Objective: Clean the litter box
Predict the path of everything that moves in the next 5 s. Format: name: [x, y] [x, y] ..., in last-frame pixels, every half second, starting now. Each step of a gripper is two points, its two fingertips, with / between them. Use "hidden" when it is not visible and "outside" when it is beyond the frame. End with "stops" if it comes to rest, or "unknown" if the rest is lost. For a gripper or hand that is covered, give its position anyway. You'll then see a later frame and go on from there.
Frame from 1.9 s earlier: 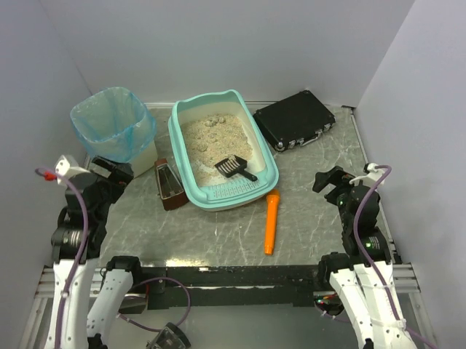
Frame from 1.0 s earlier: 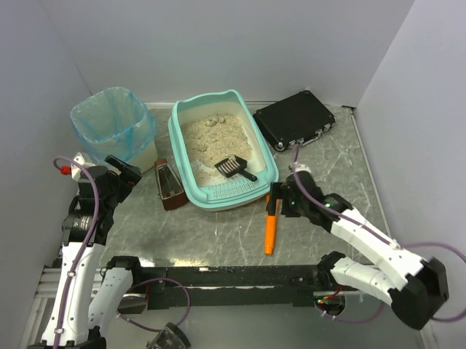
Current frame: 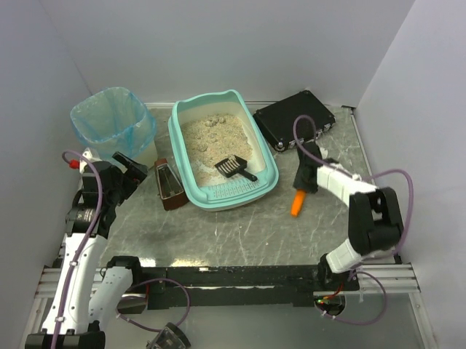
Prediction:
orange toy microphone: [303, 190] [316, 164] [308, 159] stops
brown wooden metronome: [170, 186] [170, 186] [170, 186] [168, 189] [123, 208] [100, 220] stops
teal litter box: [222, 151] [222, 151] [222, 151] [222, 151] [222, 151] [222, 151] [222, 151] [222, 151] [225, 154] [230, 167] [233, 182]
black slotted litter scoop: [235, 168] [235, 168] [235, 168] [235, 168] [235, 168] [235, 168] [235, 168] [235, 168] [237, 171] [240, 185] [244, 200]
beige litter clumps: [202, 146] [202, 146] [202, 146] [202, 146] [202, 146] [202, 146] [202, 146] [202, 146] [203, 149] [207, 161] [210, 173]
robot's left gripper: [129, 186]/[146, 167] [139, 182]/[156, 165] [152, 170]/[176, 157] [154, 175]/[166, 171] [112, 198]/[123, 187] [82, 219]/[93, 195] [76, 193]/[90, 165] [134, 157]/[153, 138] [168, 156]/[191, 142] [178, 159]/[186, 156] [182, 187]/[197, 181]
robot's right gripper: [298, 188]/[307, 191] [302, 161]/[322, 167] [297, 167]/[319, 174] [292, 168]/[313, 175] [292, 168]/[313, 175] [291, 167]/[312, 173] [263, 167]/[284, 164] [246, 141]/[266, 134] [256, 142]/[261, 140] [263, 154]/[268, 153] [266, 182]/[281, 178]

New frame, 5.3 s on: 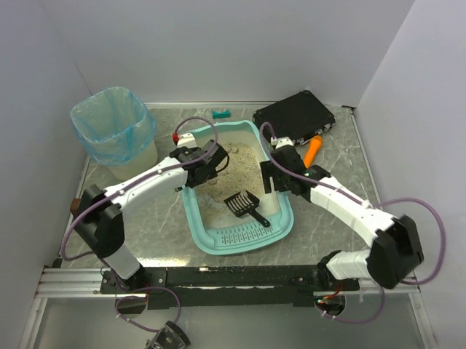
black slotted litter scoop: [246, 207] [246, 207] [246, 207] [242, 201] [242, 190] [249, 188] [247, 184] [241, 186] [234, 176] [235, 170] [235, 169]
robot's left gripper: [179, 184]/[203, 175] [169, 185]/[193, 175] [169, 195]/[193, 186] [175, 187]/[199, 183] [209, 182]/[226, 198] [210, 168]/[232, 173] [219, 180]/[228, 179] [220, 180]/[220, 180] [209, 169]/[209, 169] [210, 165]/[211, 165] [210, 164]/[210, 164]
robot's right gripper: [267, 186]/[289, 181] [239, 205]/[258, 193] [249, 213]/[254, 211] [247, 208]/[252, 206] [248, 196]/[253, 195] [255, 196]/[259, 194] [252, 193]/[257, 189] [247, 193]/[269, 181] [268, 184]/[289, 190] [256, 177]/[267, 185] [252, 176]/[256, 179]

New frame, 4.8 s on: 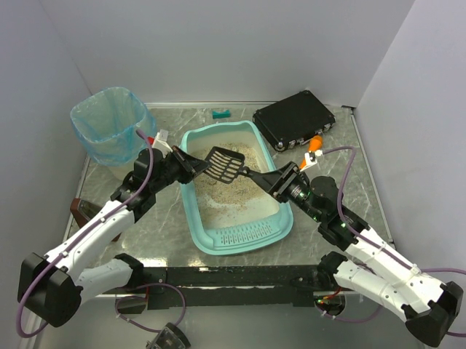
black slotted litter scoop: [235, 169] [235, 169] [236, 170] [250, 178] [255, 189] [242, 185] [225, 179] [217, 173] [216, 173] [219, 173] [231, 165]
beige litter clumps: [212, 179] [212, 179] [212, 179] [212, 179] [212, 179] [212, 179] [211, 175] [206, 168] [206, 166] [209, 163] [220, 157]
robot's left gripper: [210, 164]/[210, 164] [210, 164]/[211, 164] [210, 166]/[210, 165] [184, 170]/[203, 159] [176, 178]/[198, 167] [182, 185]/[196, 179] [186, 182]/[194, 178] stops
robot's right gripper: [252, 176]/[257, 180] [254, 174]/[258, 178] [257, 174]/[258, 175] [270, 178]/[272, 180] [261, 186]/[263, 188] [245, 183]/[247, 185] [232, 180]/[233, 182] [223, 173]/[224, 175] [223, 174]/[224, 176] [228, 179]/[229, 181] [242, 173]/[243, 175]

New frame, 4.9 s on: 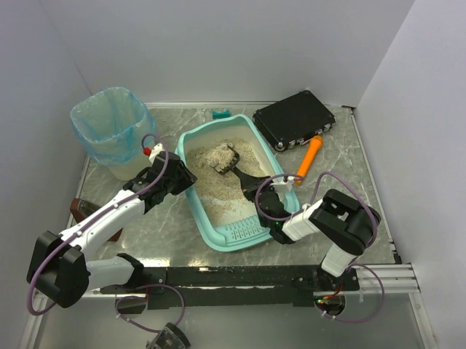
black slotted litter scoop: [231, 165] [235, 168] [241, 170] [247, 172] [246, 174] [243, 173] [242, 171] [245, 169] [241, 168] stops
beige litter clumps: [220, 156] [224, 159] [230, 162] [236, 165] [234, 167] [232, 167] [231, 164] [233, 162] [228, 164] stops
robot's left gripper: [188, 184]/[195, 179] [187, 185]/[194, 180] [183, 188]/[195, 182] [175, 192]/[197, 181] [169, 188]/[191, 178] [168, 189]/[190, 179] [169, 191]/[190, 181] [166, 193]/[187, 181] [165, 195]/[186, 183] [164, 197]/[185, 185] [160, 198]/[181, 186]
robot's right gripper: [241, 173]/[242, 175] [248, 172]/[249, 173] [259, 180]/[259, 182] [265, 181]/[265, 183] [269, 184]/[269, 186] [266, 182]/[266, 183] [264, 178]/[264, 180] [263, 177]/[263, 179] [262, 176]/[262, 177] [262, 175]/[262, 177] [264, 173]/[264, 175]

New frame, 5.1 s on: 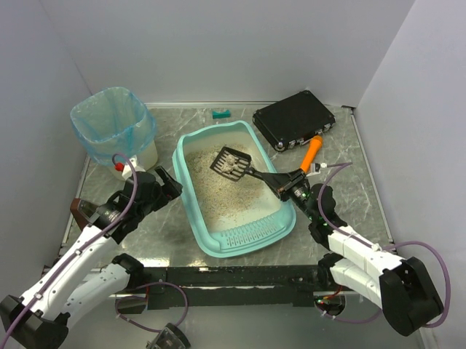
black slotted litter scoop: [240, 168] [235, 168] [245, 166] [250, 168] [253, 170] [253, 171] [253, 172] [252, 165] [238, 152] [202, 133] [153, 129]
bin with blue liner: [116, 134] [116, 134] [116, 134] [116, 134] [118, 134] [123, 137] [131, 152] [135, 163] stops
beige litter clumps: [229, 164] [224, 164] [231, 164] [238, 165] [241, 167] [241, 169] [240, 169] [239, 163] [224, 150] [188, 134] [139, 134]
robot's left gripper: [159, 199]/[180, 186] [153, 188]/[174, 173] [103, 134]/[125, 113] [127, 111]/[153, 113] [143, 120]/[153, 121] [154, 123]/[154, 123] [166, 143]/[166, 143] [157, 155]/[179, 156] [145, 139]/[173, 134] [140, 167]/[164, 160] [138, 180]/[160, 173]
robot's right gripper: [263, 173]/[263, 175] [257, 173]/[258, 175] [266, 171]/[267, 173] [271, 174]/[271, 175] [273, 176]/[274, 178] [274, 177]/[274, 179] [272, 178]/[273, 179] [272, 171]/[273, 173] [264, 154]/[264, 156] [225, 126]/[226, 129] [170, 128]/[172, 128]

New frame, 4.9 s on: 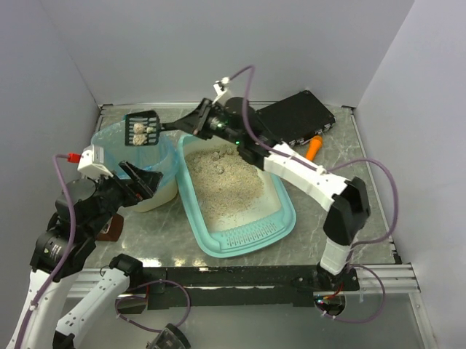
black slotted litter scoop: [154, 128] [141, 136] [140, 135] [170, 125] [242, 125] [259, 185] [250, 184] [239, 174] [230, 165] [227, 161] [227, 161]
beige litter clumps: [141, 133] [127, 142] hidden hidden hidden hidden hidden hidden hidden hidden hidden
robot's left gripper: [139, 179]/[161, 172] [135, 184]/[157, 176] [135, 185]/[156, 176] [139, 186]/[160, 176] [162, 186]/[184, 174] [179, 195]/[203, 184] [182, 197]/[206, 187] [185, 192]/[203, 184] stops
robot's right gripper: [174, 124]/[176, 125] [153, 137]/[155, 135] [147, 142]/[149, 139] [170, 125]/[174, 123] [259, 130]/[263, 130] [267, 184]/[270, 185] [257, 182]/[259, 184] [247, 172]/[249, 175] [236, 163]/[238, 166] stops

